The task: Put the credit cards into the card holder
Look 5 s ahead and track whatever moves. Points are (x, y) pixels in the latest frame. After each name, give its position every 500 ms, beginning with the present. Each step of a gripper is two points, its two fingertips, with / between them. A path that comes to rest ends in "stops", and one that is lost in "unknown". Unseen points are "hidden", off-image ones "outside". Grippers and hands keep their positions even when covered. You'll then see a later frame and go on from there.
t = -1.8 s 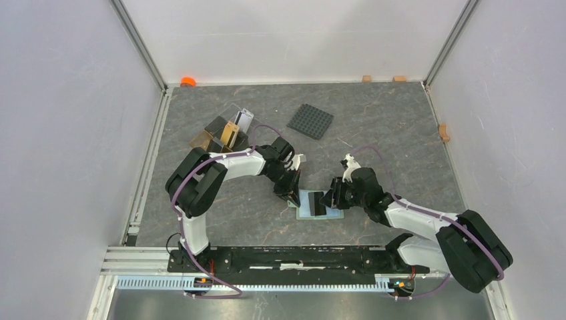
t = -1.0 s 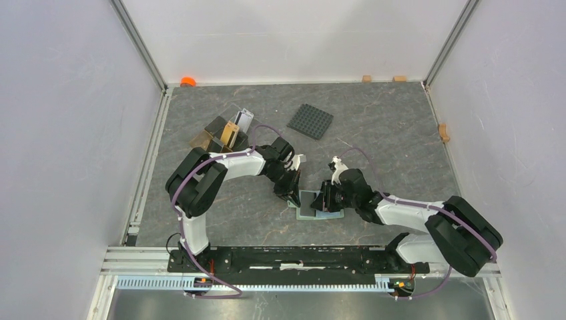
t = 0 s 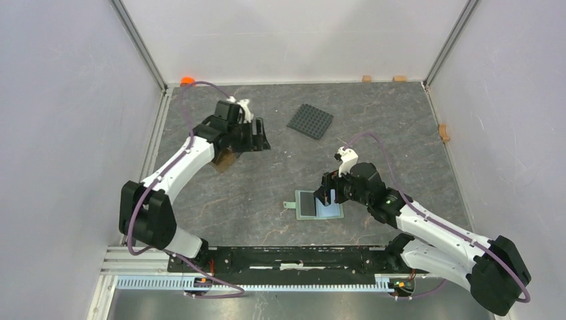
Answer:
black credit card: hidden (214, 152) (214, 152) (214, 152) (214, 152) (214, 152) (215, 150) (209, 145) (234, 142) (280, 167) (309, 191)
robot's left gripper: (252, 149)/(269, 148) (209, 147)/(230, 139) (213, 149)/(226, 144) (219, 146)/(225, 144) (221, 145)/(223, 144) (216, 147)/(217, 147) (209, 149)/(209, 149) (200, 144)/(200, 144) (209, 137)/(209, 137) (283, 162)/(283, 162) (302, 190)/(302, 190)
robot's right gripper: (315, 192)/(331, 185) (315, 196)/(332, 187) (314, 198)/(331, 189) (314, 199)/(330, 191) (313, 200)/(329, 191) (313, 201)/(329, 193) (313, 201)/(329, 193) (311, 200)/(327, 192) (313, 200)/(329, 190) (316, 189)/(329, 172) (313, 193)/(315, 187)

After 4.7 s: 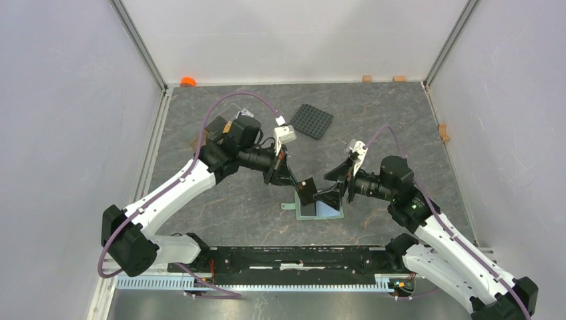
black credit card: (307, 191) (310, 190) (313, 189) (311, 193) (314, 206) stops
robot's left gripper: (298, 184)/(298, 184) (304, 188)/(305, 194) (310, 196)/(310, 197) (309, 193)/(309, 193) (313, 216)/(313, 216) (313, 210)/(313, 210) stops
robot's right gripper: (314, 194)/(323, 177) (313, 192)/(313, 192) (316, 183)/(316, 183) (325, 183)/(338, 177) (337, 194)/(352, 191) (338, 201)/(352, 198) (336, 202)/(351, 198) (333, 207)/(346, 203) (329, 206)/(340, 203) stops

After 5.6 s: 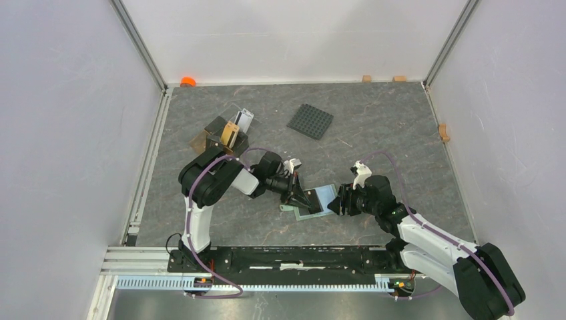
black credit card: (311, 202) (310, 201) (307, 200) (304, 200) stops
robot's left gripper: (312, 207)/(312, 207) (311, 207)/(312, 206) (309, 205)/(314, 203) (306, 204)/(308, 204) (307, 206)/(307, 206) (308, 208)/(308, 208) (308, 203)/(308, 203) (308, 203)/(308, 203) (306, 200)/(312, 198) (297, 193)/(309, 192) (295, 198)/(300, 197)

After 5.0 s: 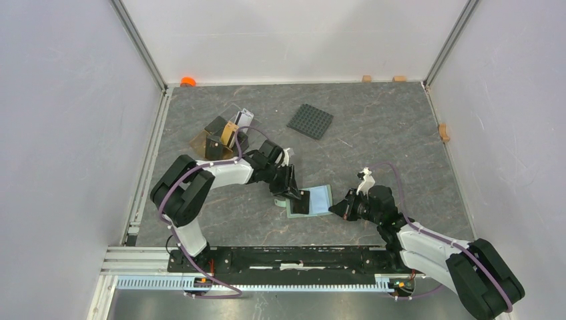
black credit card: (301, 202) (303, 203) (306, 205) (305, 206) (304, 201) (306, 200) (309, 197) (311, 196) (308, 195) (305, 194) (305, 200)
robot's right gripper: (330, 208)/(330, 208) (330, 208)/(330, 208) (332, 207)/(335, 207) (329, 202)/(341, 198) (319, 207)/(328, 201) (317, 210)/(324, 204) (314, 208)/(316, 204) (312, 204)/(312, 204) (312, 202)/(312, 202) (309, 202)/(309, 202) (310, 207)/(310, 207)

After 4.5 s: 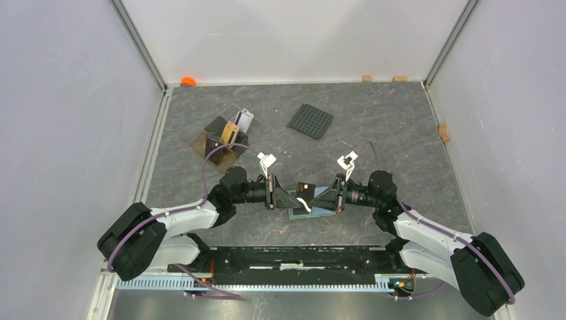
black credit card: (305, 194) (305, 200) (304, 204) (300, 205) (302, 205) (303, 205) (304, 204) stops
robot's right gripper: (309, 203)/(309, 203) (310, 208)/(310, 208) (310, 211)/(310, 211) (317, 202)/(326, 197) (328, 204)/(338, 201) (330, 205)/(331, 205) stops

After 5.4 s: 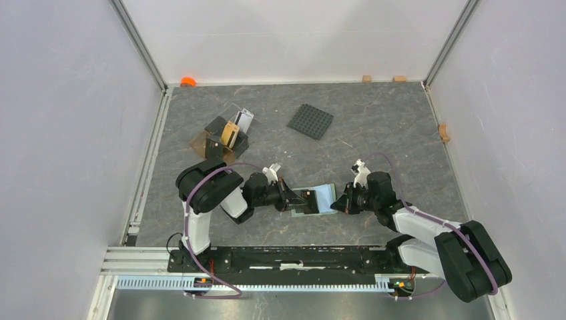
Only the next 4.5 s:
black credit card: (310, 202) (310, 201) (315, 200) (319, 200) (321, 200) (321, 199) (321, 199) (323, 199) (327, 197) (329, 195)
robot's left gripper: (307, 202)/(307, 202) (308, 201)/(308, 201) (312, 201)/(312, 201) (318, 200)/(318, 200) (318, 200)/(318, 200) (312, 199)/(317, 197) (306, 199)/(313, 197) (315, 198)/(322, 197) (320, 197)/(327, 196) (323, 198)/(331, 198)

